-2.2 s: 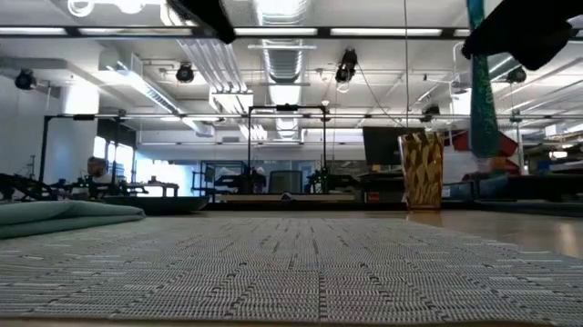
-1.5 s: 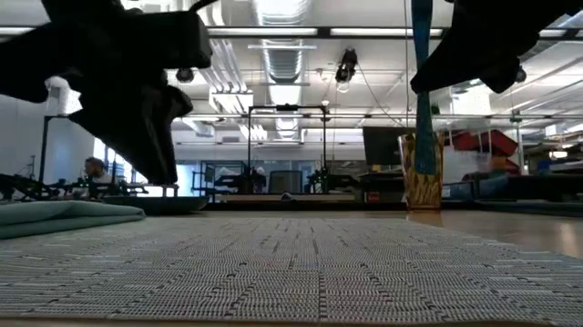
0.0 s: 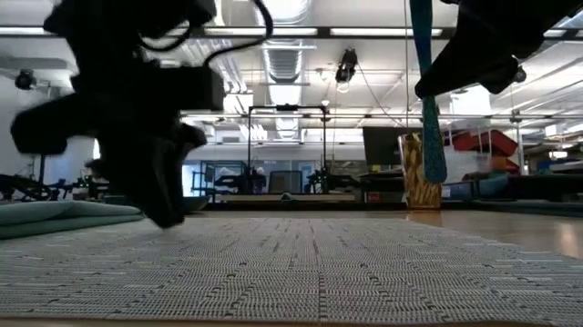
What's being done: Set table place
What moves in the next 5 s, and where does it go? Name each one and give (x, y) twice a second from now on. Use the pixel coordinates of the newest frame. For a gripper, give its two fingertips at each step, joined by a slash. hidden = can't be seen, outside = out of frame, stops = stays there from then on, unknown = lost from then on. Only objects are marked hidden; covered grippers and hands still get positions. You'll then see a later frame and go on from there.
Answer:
iridescent table knife: (427, 84) (432, 86) (436, 92) (429, 102) (405, 100) (397, 105) (390, 110) (385, 119) (379, 130) (359, 131) (355, 128)
grey woven placemat: (278, 263) (291, 261) (299, 259) stops
folded green napkin: (46, 218) (63, 221) (73, 223) stops
left gripper: (166, 228)/(179, 223) (216, 232)/(226, 226) (255, 205)/(262, 200) (301, 122)/(312, 111) (332, 79)/(359, 53) (322, 76)/(369, 34) (313, 73)/(379, 16) (308, 69)/(380, 3) (308, 65)/(369, 5) (306, 68)/(353, 32) (249, 94)/(318, 62)
right gripper: (417, 94)/(421, 89) (421, 96)/(425, 90) (423, 94)/(428, 88) (418, 110)/(423, 104) (395, 107)/(400, 101) (386, 96)/(390, 88) (377, 84)/(380, 76) (377, 87)/(377, 77) (383, 107)/(379, 94) (360, 111)/(356, 102) (356, 110)/(353, 102)

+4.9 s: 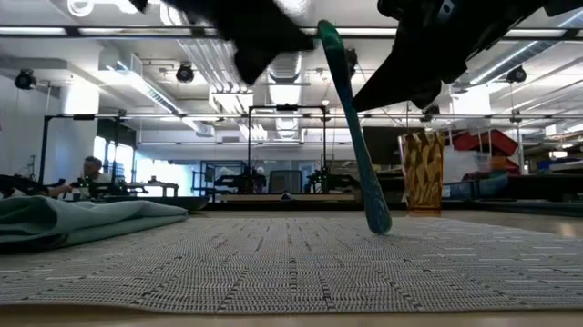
iridescent table knife: (355, 128) (354, 128) (373, 131) (372, 149) (368, 151) (365, 153) (370, 159) (374, 164) (377, 167) (367, 200) (360, 223)
left gripper: (248, 84)/(313, 46) (252, 138)/(334, 125) (271, 130)/(355, 124) (270, 135)/(350, 137) (274, 140)/(350, 143) (277, 144)/(350, 146) (280, 150)/(354, 152) (282, 153)/(357, 156) (281, 156)/(356, 159) (260, 157)/(327, 169) (250, 168)/(302, 184)
right gripper: (356, 110)/(353, 102) (356, 110)/(353, 102) (357, 110)/(353, 102) (355, 128)/(351, 121) (353, 135)/(347, 126) (353, 140)/(343, 128) (357, 145)/(344, 133) (359, 148)/(344, 134) (359, 151)/(342, 136) (361, 166)/(346, 154) (374, 184)/(360, 174)

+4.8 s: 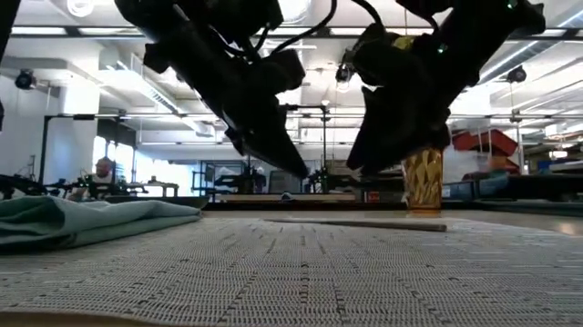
iridescent table knife: (360, 223) (361, 223) (362, 223) (384, 226) (439, 231) (439, 231) (439, 230) (445, 233) (449, 235) (458, 237) (465, 240)
grey woven placemat: (309, 263) (309, 263) (309, 263) (310, 263) (310, 263) (310, 263) (312, 264) (322, 265) (319, 266) stops
left gripper: (244, 156)/(305, 176) (258, 185)/(298, 195) (271, 214)/(290, 213) (280, 231)/(286, 224) (280, 231)/(286, 224) (280, 231)/(286, 224) (280, 231)/(286, 224) (281, 231)/(288, 224) (282, 231)/(289, 224) (282, 231)/(289, 224) (283, 217)/(290, 210)
right gripper: (363, 176)/(349, 166) (390, 195)/(378, 186) (417, 213)/(407, 207) (456, 226)/(446, 220) (513, 231)/(501, 224) (498, 223)/(486, 216) (479, 238)/(466, 230) (491, 227)/(479, 219) (496, 233)/(483, 226) (505, 247)/(492, 240) (505, 200)/(494, 193)

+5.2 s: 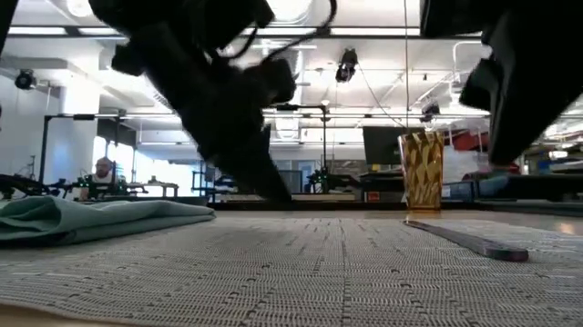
iridescent spoon: hidden hidden hidden hidden hidden (580, 217) (579, 218) (578, 219) (563, 219) (545, 220) (531, 221)
left gripper: (284, 207)/(291, 201) (288, 179)/(294, 173) (289, 181)/(295, 174) (289, 180)/(295, 174) (289, 179)/(296, 173) (290, 179)/(296, 173) (290, 178)/(297, 173) (290, 178)/(297, 173) (292, 176)/(299, 170) (294, 174)/(301, 168) (296, 171)/(303, 165)
right gripper: (500, 167)/(490, 160) outside outside outside outside outside outside outside outside outside (516, 222)/(502, 213)

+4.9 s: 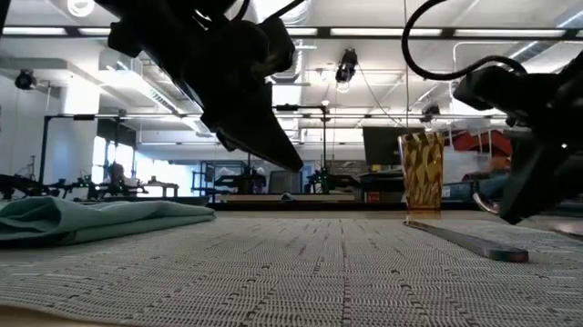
iridescent table knife: (466, 241) (481, 241) (492, 241) (497, 238) (499, 235) (486, 234) stops
grey woven placemat: (317, 266) (324, 266) (329, 265) (333, 263) (335, 261) (328, 258) stops
folded green napkin: (87, 220) (92, 220) (97, 220) (99, 221) (101, 222) (96, 222) stops
iridescent spoon: (530, 220) (533, 225) (534, 228) (531, 227) (525, 224) (516, 223) stops
dark green plate: (155, 205) (155, 205) (155, 205) (155, 205) (155, 205) (155, 205) (155, 205) (155, 205) (159, 194) (232, 129) (298, 183)
left gripper: (296, 172)/(302, 165) (297, 171)/(304, 164) (300, 177)/(307, 170) (304, 194)/(312, 187) (314, 197)/(322, 191) (232, 134)/(239, 130) (190, 179)/(194, 175) (163, 202)/(169, 197) (159, 194)/(166, 187) (221, 115)/(228, 107) (278, 185)/(288, 169)
right gripper: (513, 224)/(501, 215) (528, 212)/(508, 205) (537, 205)/(512, 199) outside outside outside (511, 183)/(502, 174) (507, 182)/(496, 174) (514, 185)/(505, 176) (513, 196)/(504, 188) (529, 181)/(520, 173)

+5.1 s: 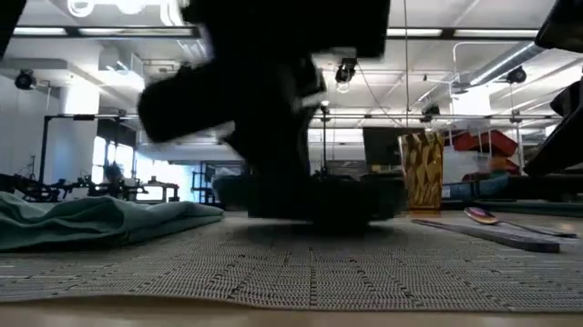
dark green plate: (310, 200) (316, 213) stops
left gripper: (288, 207)/(300, 189) (308, 218)/(321, 197) (289, 131)/(298, 120) (253, 90)/(259, 79) (211, 120)/(217, 103) (211, 118)/(217, 103) stops
right gripper: (534, 176)/(525, 169) (534, 176)/(525, 169) (506, 154)/(499, 147) (461, 113)/(453, 107) (429, 96)/(420, 93) (423, 136)/(419, 131) (423, 144)/(421, 138) (429, 133)/(426, 128) (422, 132)/(419, 126) (421, 135)/(418, 129) (417, 120)/(414, 114)

